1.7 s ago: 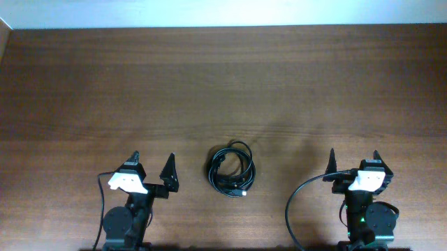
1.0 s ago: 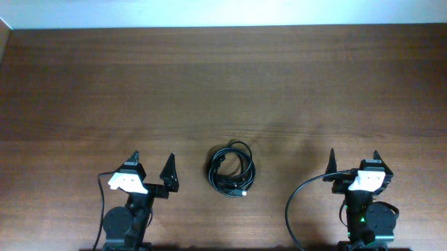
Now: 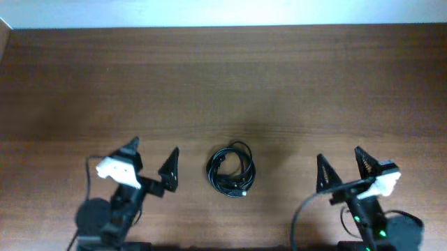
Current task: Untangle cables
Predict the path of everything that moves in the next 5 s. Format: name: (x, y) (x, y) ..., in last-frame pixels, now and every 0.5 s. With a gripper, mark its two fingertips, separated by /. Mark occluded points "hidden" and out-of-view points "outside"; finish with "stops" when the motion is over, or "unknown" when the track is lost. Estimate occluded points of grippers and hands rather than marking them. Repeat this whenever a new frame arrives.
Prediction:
long black cable: (231, 171) (231, 171) (231, 171) (231, 171) (230, 171) (228, 170) (226, 170) (224, 163) (222, 140) (215, 145) (200, 153)
black cable with gold plug: (232, 169) (232, 169) (232, 169) (232, 169) (230, 169) (228, 168) (226, 168) (224, 161) (219, 140) (208, 149) (195, 154)
black cable with silver plug: (231, 173) (231, 173) (231, 173) (231, 173) (230, 173) (228, 172) (225, 172) (223, 166) (220, 144) (211, 150) (199, 156)
robot's left gripper: (138, 138)/(176, 148) (144, 123)/(181, 128) (209, 147)/(219, 154) (221, 175)/(230, 181) (220, 168)/(232, 172) (207, 155)/(220, 161) (207, 167)/(208, 168) (209, 162)/(211, 163) (212, 120)/(212, 120) (144, 112)/(187, 129) (132, 97)/(162, 101)
robot's right gripper: (321, 154)/(355, 147) (320, 155)/(355, 154) (326, 160)/(364, 161) (323, 167)/(360, 169) (323, 169)/(360, 170) (323, 169)/(360, 170) (322, 171)/(359, 172) (322, 170)/(359, 171) (317, 164)/(349, 165) (284, 162)/(314, 152) (220, 152)/(234, 140)

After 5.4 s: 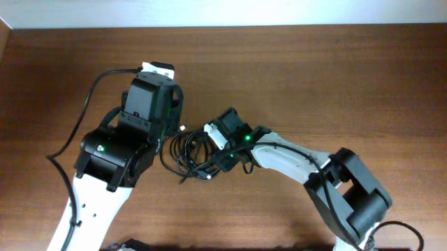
long black cable: (193, 155) (211, 143) (267, 165) (342, 146) (317, 158) (304, 167) (292, 182) (288, 180) (287, 176) (266, 122) (311, 96)
black cable with gold plug: (187, 154) (196, 153) (261, 170) (265, 172) (265, 176) (262, 178) (261, 178) (259, 176) (259, 175) (246, 142) (242, 122)
black cable with silver plug: (194, 157) (208, 146) (260, 176) (263, 185) (264, 190) (264, 191) (263, 191) (261, 189) (258, 184) (239, 143) (230, 118)
robot's left gripper: (141, 97)/(170, 103) (141, 98)/(171, 104) (242, 131)/(246, 159) (253, 143)/(254, 176) (252, 146)/(253, 178) (245, 154)/(247, 175) (217, 111)/(235, 136) (130, 82)/(173, 106) (131, 83)/(174, 106) (136, 87)/(177, 111) (140, 92)/(180, 116)
robot's right gripper: (214, 160)/(225, 149) (230, 124)/(230, 124) (283, 101)/(283, 101) (419, 99)/(419, 99) outside (330, 75)/(330, 75) (308, 98)/(335, 97) (265, 202)/(288, 187) (275, 209)/(275, 208) (279, 53)/(279, 53) outside

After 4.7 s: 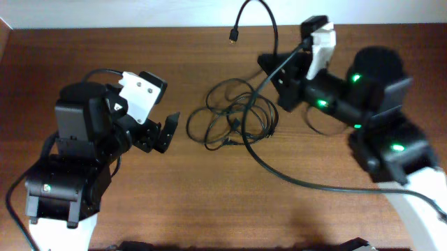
long black cable: (253, 87) (349, 101) (439, 115) hidden hidden hidden hidden hidden hidden hidden hidden
black cable with gold plug: (237, 120) (246, 124) (250, 125) (250, 125) (250, 125) (250, 125) (280, 130) (311, 134) (381, 126) (418, 113) (411, 97)
black cable with silver plug: (228, 117) (231, 119) (234, 121) (234, 121) (234, 121) (234, 121) (234, 163) (234, 206) (246, 201) (254, 199) (254, 199)
robot's left gripper: (137, 90)/(177, 114) (141, 92)/(180, 116) (141, 98)/(180, 121) (146, 99)/(183, 122) (148, 98)/(183, 125) (158, 98)/(188, 125) (171, 107)/(196, 132) (258, 168)/(258, 177) (238, 189)/(238, 189) (243, 192)/(243, 193) (243, 191)/(243, 195)
robot's right gripper: (262, 56)/(262, 56) outside outside (443, 92)/outside (289, 118)/(309, 107) (274, 134)/(275, 133) (290, 81)/(290, 81) (316, 112)/(316, 112) (404, 102)/(404, 102) outside (410, 93)/(431, 112)

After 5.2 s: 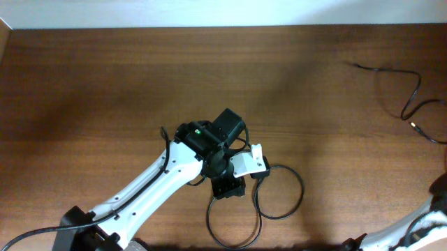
black cable with silver plug: (254, 199) (254, 199) (254, 199) (251, 198) (258, 115) (408, 96) (422, 129) stops
robot's left gripper: (243, 191)/(244, 195) (73, 79)/(73, 79) (44, 97)/(44, 97) (48, 96)/(48, 96) (89, 98)/(89, 98) (122, 101)/(122, 101) (146, 103)/(146, 103) (76, 187)/(81, 187) (49, 199)/(55, 199) (40, 203)/(53, 202) (36, 203)/(56, 202)
robot's right gripper: outside (301, 130)/(328, 128) (235, 187)/(266, 180) (257, 185)/(257, 185) (238, 92)/(238, 92) outside outside (411, 184)/outside outside (320, 203)/(361, 187) (299, 172)/(329, 145)

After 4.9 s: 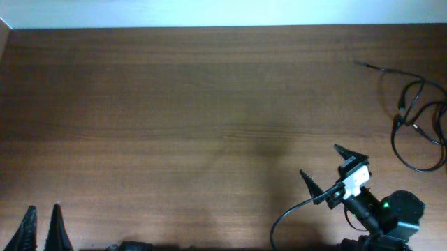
robot's left gripper: (36, 203)/(56, 202) (35, 203)/(57, 202) (35, 203)/(62, 202) (34, 203)/(62, 202) (41, 204)/(65, 203) (169, 155)/(185, 162) (162, 145)/(190, 156) (152, 150)/(187, 162) (130, 151)/(167, 154) stops
robot's right gripper: (302, 170)/(333, 146) (295, 181)/(320, 155) (290, 183)/(317, 155) (299, 173)/(329, 150) (337, 157)/(376, 150) (337, 157)/(376, 150) (337, 157)/(376, 150) (338, 157)/(377, 150) (338, 157)/(377, 150) (309, 163)/(342, 147) (304, 160)/(339, 151)

